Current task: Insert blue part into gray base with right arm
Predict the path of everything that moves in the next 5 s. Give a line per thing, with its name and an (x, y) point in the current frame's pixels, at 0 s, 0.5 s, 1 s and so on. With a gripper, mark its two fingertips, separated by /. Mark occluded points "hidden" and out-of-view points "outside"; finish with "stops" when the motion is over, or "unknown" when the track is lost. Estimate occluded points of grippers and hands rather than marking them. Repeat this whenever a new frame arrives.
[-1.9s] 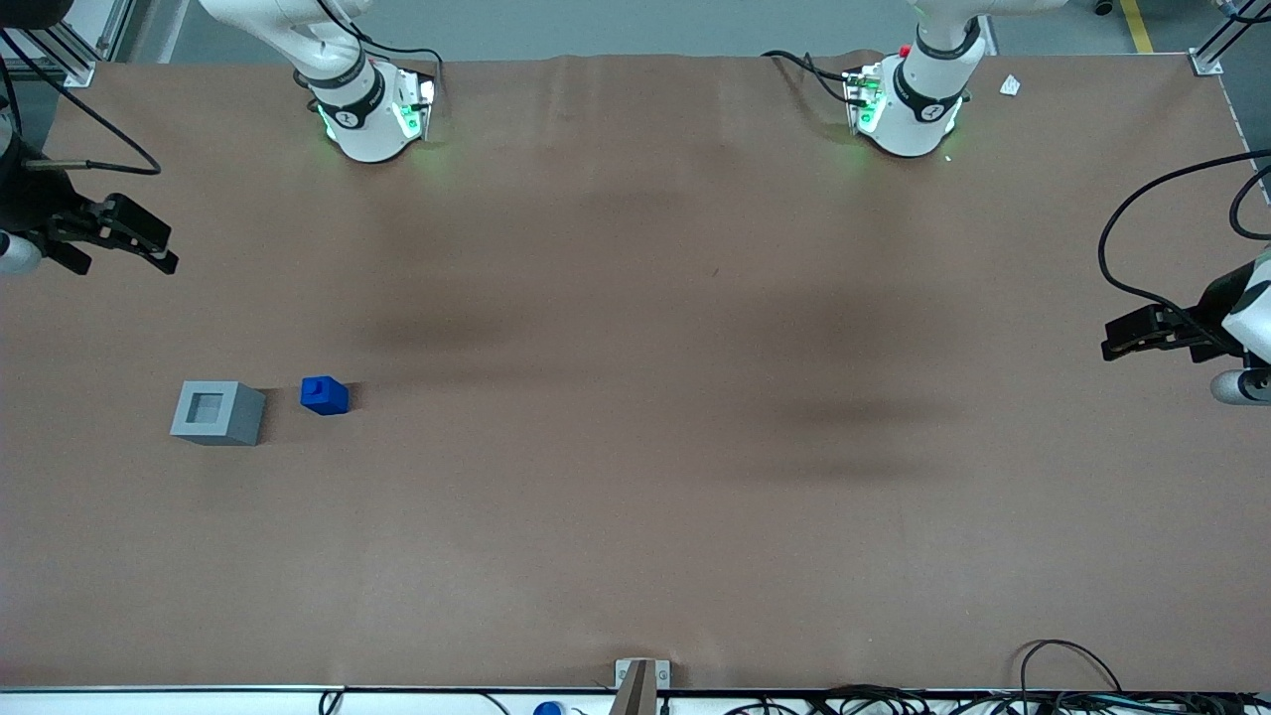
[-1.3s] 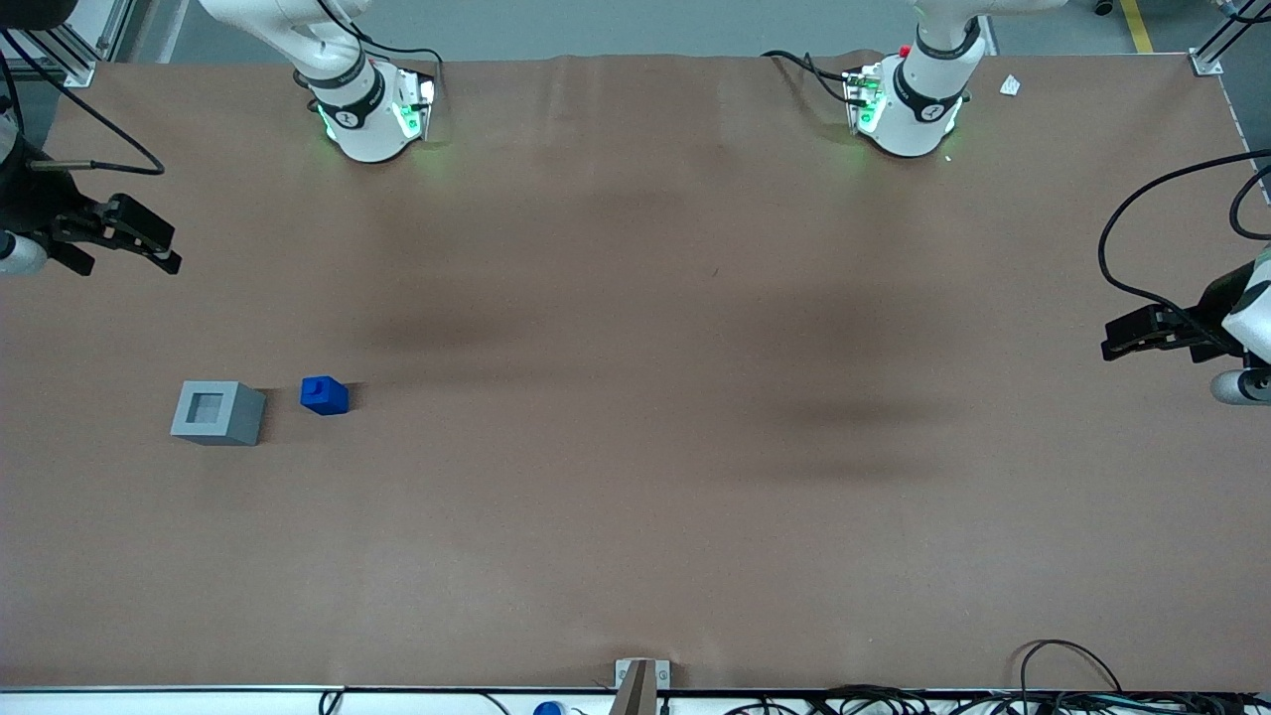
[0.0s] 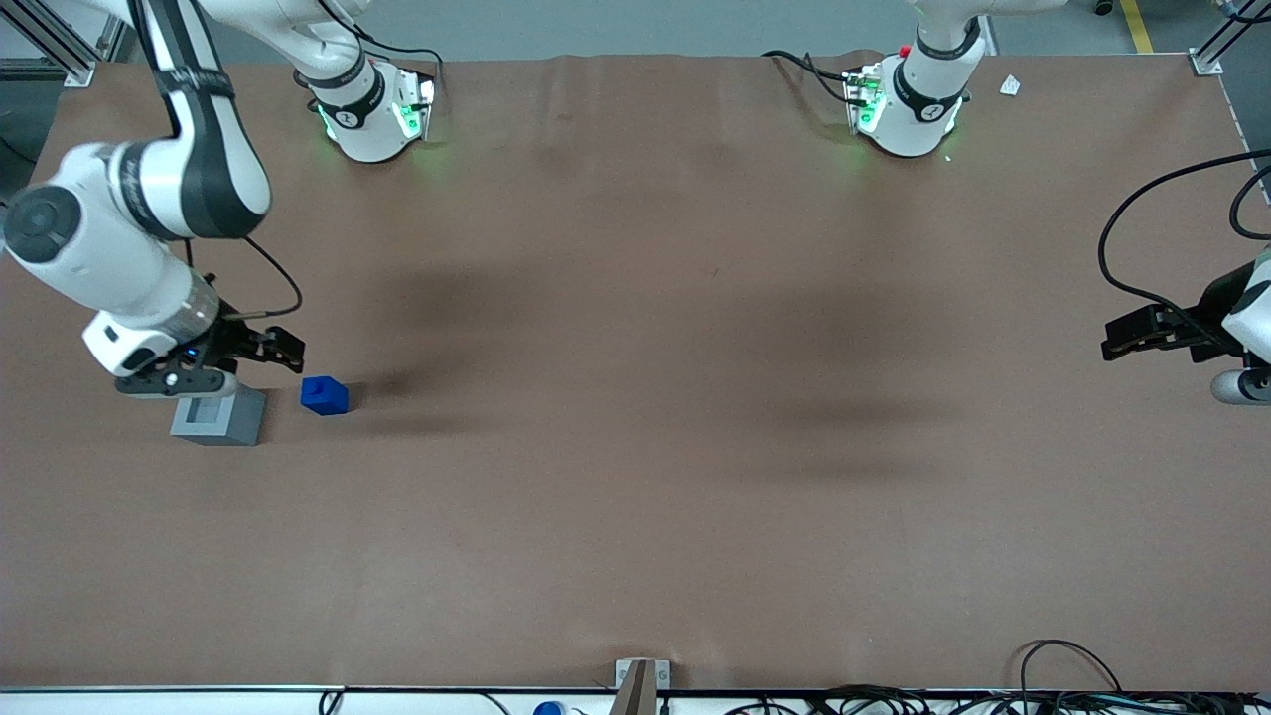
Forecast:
blue part: (326, 395) (326, 395) (326, 395) (326, 395) (326, 395) (323, 395) (303, 396) (283, 397) (224, 396) (174, 393) (179, 390)
gripper: (238, 370)/(298, 368) (269, 401)/(325, 394) (270, 404)/(322, 396) (277, 403)/(328, 395) (282, 402)/(332, 394) (290, 401)/(334, 394) (300, 401)/(329, 396) (281, 399)/(310, 395) (194, 401)/(225, 400) (133, 390)/(164, 393) (152, 390)/(182, 394)

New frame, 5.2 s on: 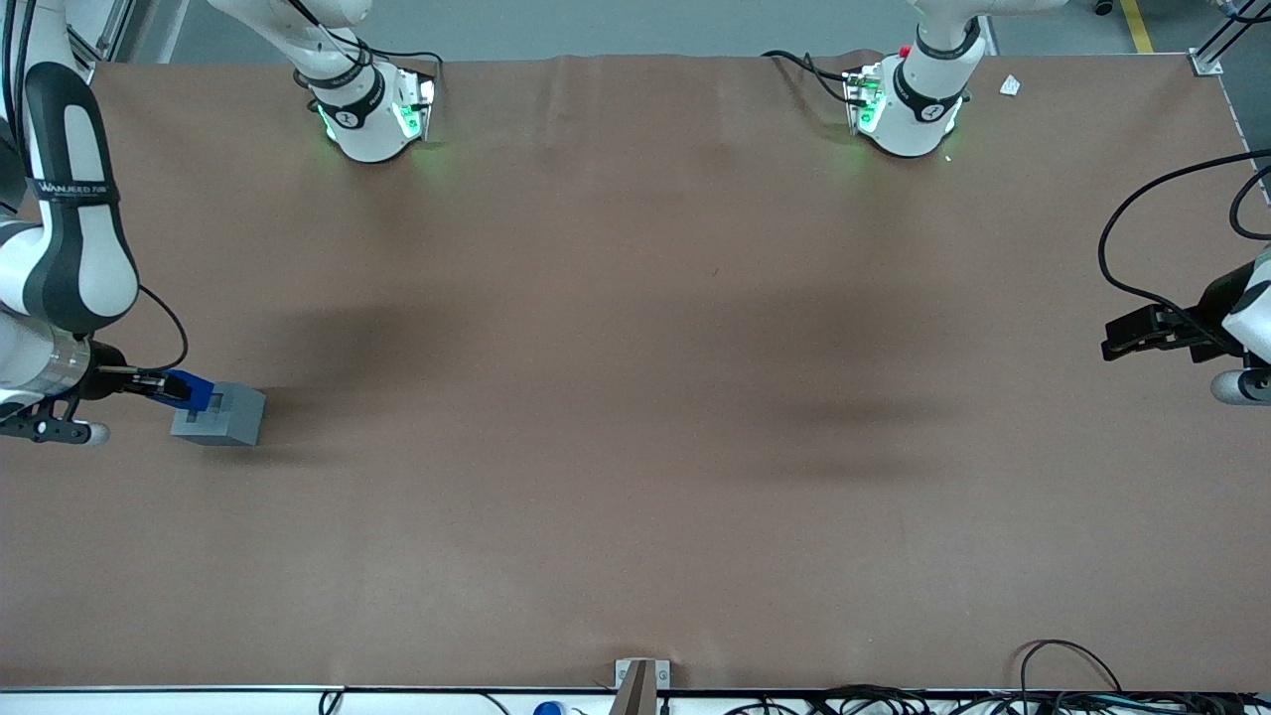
gripper: (156, 391)/(186, 395) (153, 397)/(183, 400) (158, 398)/(188, 400) (159, 402)/(189, 403) (160, 403)/(190, 405) (163, 404)/(193, 405) (166, 404)/(196, 404) (171, 404)/(202, 404) (146, 412)/(202, 411) (77, 373)/(145, 369) (34, 260)/(109, 252)

